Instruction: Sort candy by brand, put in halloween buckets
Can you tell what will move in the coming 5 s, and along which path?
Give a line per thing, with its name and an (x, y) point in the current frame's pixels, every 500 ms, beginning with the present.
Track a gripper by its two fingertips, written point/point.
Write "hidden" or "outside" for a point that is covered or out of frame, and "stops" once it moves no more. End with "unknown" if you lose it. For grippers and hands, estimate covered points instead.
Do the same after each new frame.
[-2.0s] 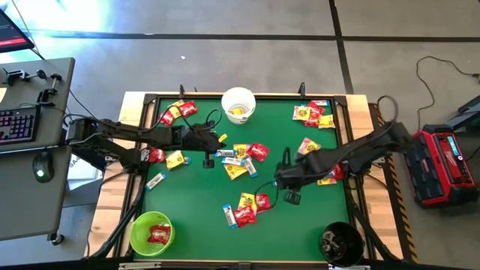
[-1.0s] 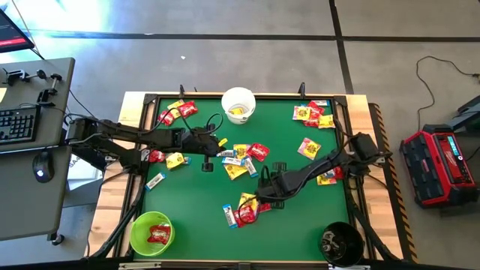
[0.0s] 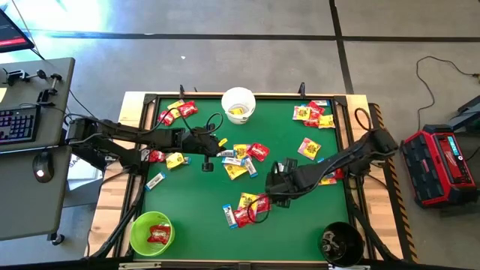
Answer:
robot's left gripper: (226, 149)/(226, 149) (226, 149)/(226, 149) (226, 149)/(226, 149) (226, 149)/(226, 149) (232, 149)/(232, 149) (247, 154)/(247, 154) (251, 156)/(251, 156) (257, 162)/(257, 162) (269, 163)/(269, 163) (275, 163)/(275, 163) (276, 163)/(276, 163)
robot's right gripper: (279, 182)/(279, 181) (280, 183)/(279, 176) (280, 180)/(280, 179) (278, 178)/(278, 178) (278, 179)/(278, 178) (277, 161)/(277, 161) (279, 159)/(279, 159) (275, 165)/(275, 165) (275, 189)/(278, 183) stops

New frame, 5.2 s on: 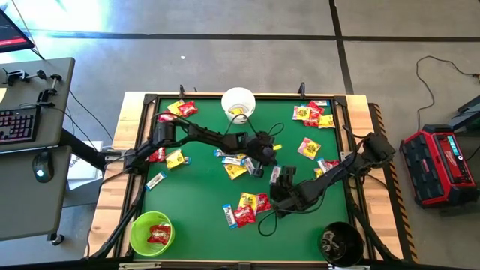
blue and white candy bar: (275, 175) (273, 177) (273, 177) (272, 175) (270, 173) (268, 170) (268, 170) (269, 170) (268, 170) (266, 171) (265, 172)
robot's left gripper: (277, 165)/(277, 165) (275, 167)/(275, 167) (275, 167)/(275, 167) (274, 167)/(274, 167) (274, 168)/(274, 168) (274, 168)/(274, 168) (271, 156)/(271, 156) (267, 162)/(267, 162) (267, 168)/(267, 168) (266, 171)/(266, 171) (266, 172)/(266, 172)
robot's right gripper: (276, 187)/(277, 180) (275, 183)/(276, 176) (273, 187)/(273, 180) (272, 179)/(273, 173) (272, 174)/(272, 169) (270, 171)/(270, 171) (271, 169)/(271, 169) (273, 178)/(273, 176) (273, 180)/(275, 172) (272, 178)/(274, 169) (273, 173)/(273, 172)

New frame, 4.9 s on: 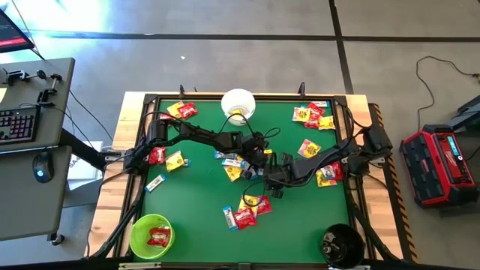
blue and white candy bar: (265, 172) (266, 171) (274, 177) (298, 199) (334, 241) hidden hidden hidden (317, 227) (319, 229) (321, 232)
black bucket: (343, 245) (343, 245) (343, 245) (343, 245) (343, 245) (343, 245) (333, 235) (323, 225) (323, 224) (325, 226) (327, 229)
robot's left gripper: (266, 172)/(266, 172) (266, 168)/(266, 168) (270, 156)/(270, 156) (273, 154)/(273, 154) (273, 153)/(273, 153) (274, 153)/(274, 153) (277, 153)/(277, 153) (278, 152)/(278, 152) stops
robot's right gripper: (273, 173)/(273, 172) (273, 173)/(273, 173) (280, 180)/(280, 180) (306, 201)/(306, 201) (342, 240)/(342, 240) (347, 248)/(347, 248) (317, 224)/(317, 224) (317, 219)/(317, 219) (338, 236)/(338, 236) (348, 238)/(348, 238) (315, 200)/(315, 200)

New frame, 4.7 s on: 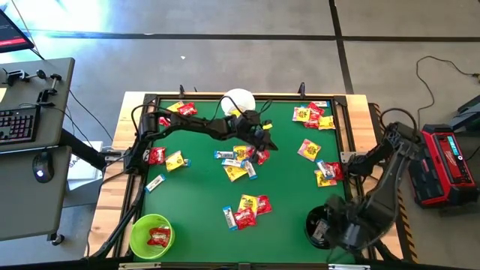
blue and white candy bar: (320, 230) (322, 232) (324, 235) (329, 241) (331, 245) (332, 244) stops
black bucket: (326, 227) (328, 230) (330, 233) (335, 240) (339, 244) stops
robot's left gripper: (278, 149)/(278, 149) (277, 149)/(277, 149) (277, 149)/(277, 149) (277, 149)/(277, 149) (276, 149)/(276, 149) (273, 152)/(273, 152) (273, 151)/(273, 151) (270, 147)/(270, 147) (266, 148)/(266, 148) (257, 151)/(257, 151) (240, 152)/(240, 152)
robot's right gripper: (334, 221)/(334, 221) (308, 199)/(308, 199) (313, 209)/(313, 209) (328, 220)/(328, 220) (315, 213)/(315, 213) (315, 241)/(315, 241) (321, 234)/(321, 234) (308, 212)/(308, 212) (280, 189)/(280, 189) (268, 163)/(268, 163) (270, 145)/(270, 145)

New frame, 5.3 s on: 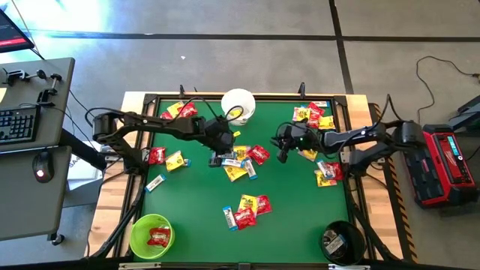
red candy packet: (259, 154) (259, 154) (259, 154) (259, 154) (259, 154) (259, 151) (254, 152) (226, 177) (197, 201) (177, 219) (163, 232)
robot's left gripper: (231, 154)/(231, 154) (243, 147)/(243, 150) (245, 156)/(243, 160) (254, 153)/(252, 160) (257, 152)/(255, 158) (254, 152)/(254, 152) (249, 153)/(249, 153) (228, 166)/(228, 166) (189, 196)/(189, 196) (158, 230)/(158, 230) (151, 232)/(151, 232)

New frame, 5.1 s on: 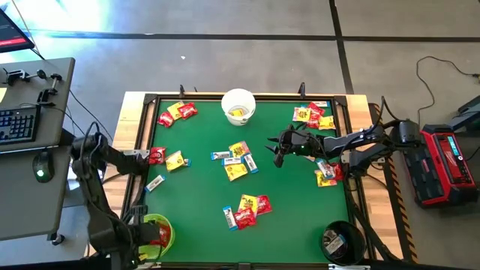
robot's left gripper: (151, 235)/(151, 235) (153, 232)/(153, 234) (152, 234)/(153, 235) (177, 185)/(177, 185) (198, 137)/(198, 137) (195, 117)/(196, 118) (195, 105)/(196, 111) (197, 109)/(199, 116) (195, 110)/(196, 117) (194, 108)/(195, 115) (192, 111)/(192, 112)

